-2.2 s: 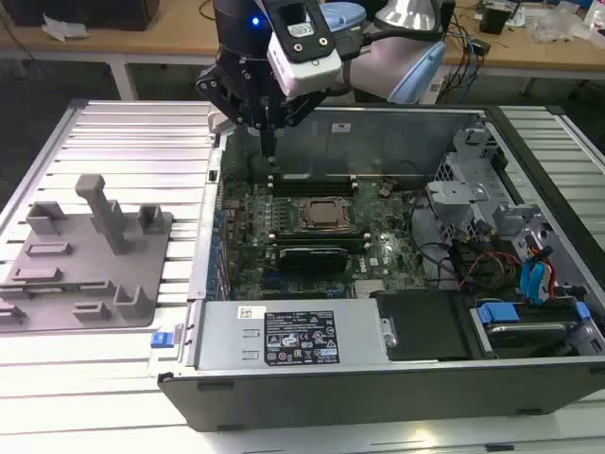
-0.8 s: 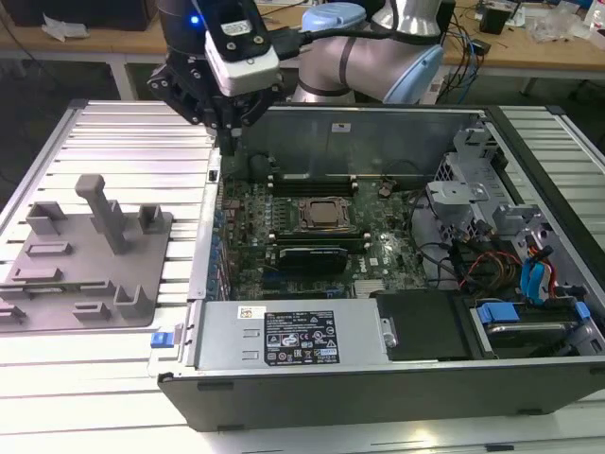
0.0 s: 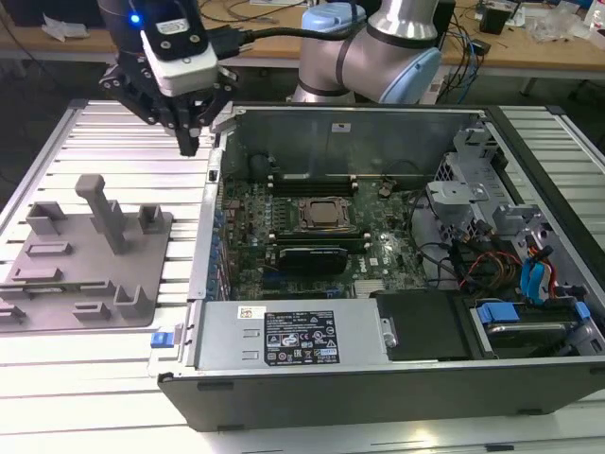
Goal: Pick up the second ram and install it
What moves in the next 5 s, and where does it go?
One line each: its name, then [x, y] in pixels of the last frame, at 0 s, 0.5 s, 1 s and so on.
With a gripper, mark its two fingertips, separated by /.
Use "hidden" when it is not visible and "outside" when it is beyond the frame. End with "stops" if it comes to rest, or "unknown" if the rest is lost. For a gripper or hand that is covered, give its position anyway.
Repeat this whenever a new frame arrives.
gripper: [190, 166]/[190, 166] [161, 167]/[161, 167] [125, 170]/[125, 170] [107, 173]/[107, 173] [89, 178]/[89, 178] [75, 183]/[75, 183] [65, 186]/[65, 186] [51, 189]/[51, 189] [42, 192]/[42, 192] [30, 197]/[30, 197] [22, 203]/[22, 203]

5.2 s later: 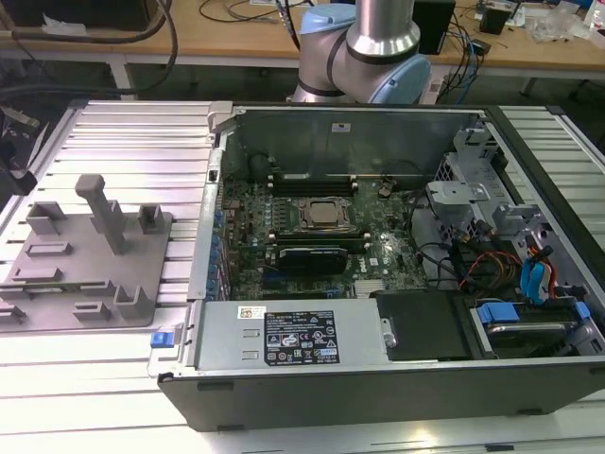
gripper: [18, 207]/[18, 207] [13, 213]/[13, 213] [7, 221]/[7, 221] [2, 228]/[2, 228] [1, 235]/[1, 235] stops

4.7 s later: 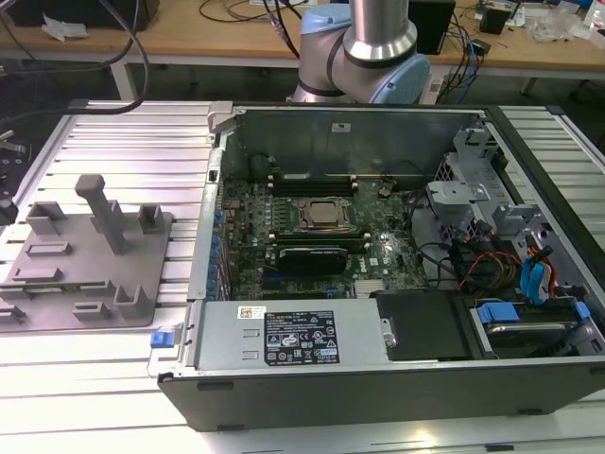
gripper: [0, 237]/[0, 237] outside outside outside outside outside outside outside outside [1, 259]/[1, 259] [3, 262]/[3, 262]

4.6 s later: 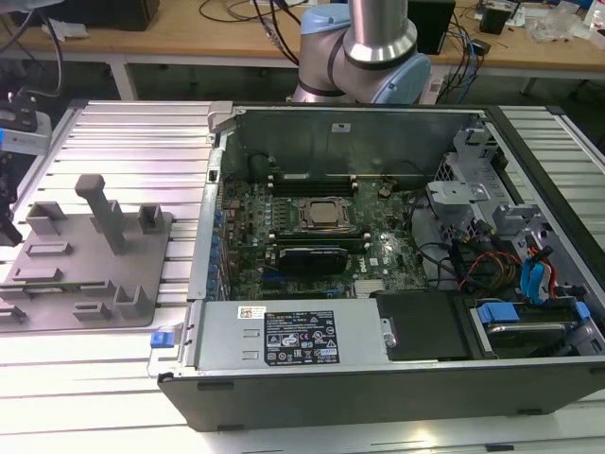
gripper: [2, 260]/[2, 260] [4, 262]/[4, 262] [5, 265]/[5, 265] [10, 272]/[10, 272] [18, 280]/[18, 280] [24, 284]/[24, 284] [29, 291]/[29, 291] [30, 296]/[30, 296] [30, 295]/[29, 298] [34, 289]/[26, 306] [35, 289]/[27, 306]

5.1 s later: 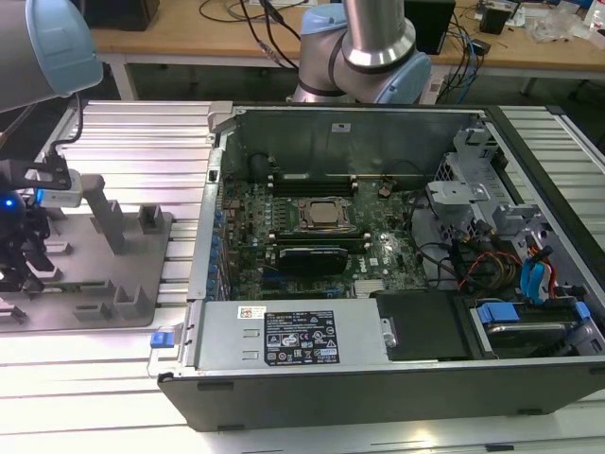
gripper: [35, 290]/[27, 307] [35, 292]/[28, 309] [36, 294]/[31, 310] [36, 295]/[31, 311] [37, 295]/[32, 311] [38, 295]/[33, 312] [36, 297]/[32, 307] [34, 300]/[31, 310] stops

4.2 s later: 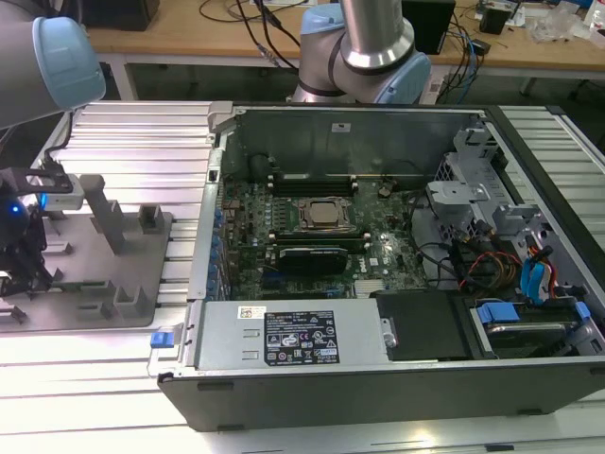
green RAM stick: [53, 288] [52, 286] [51, 285] [50, 283] [49, 282] [46, 279] [44, 277] [42, 273] [39, 269] [36, 265] [34, 262]
gripper: [33, 303]/[32, 307] [33, 302]/[32, 306] [33, 304]/[33, 304] [33, 304]/[33, 304] [28, 298]/[28, 298] [26, 295]/[26, 295] [24, 293]/[24, 293] [21, 289]/[21, 289] [18, 285]/[18, 285] [15, 282]/[15, 282] [12, 278]/[12, 278]

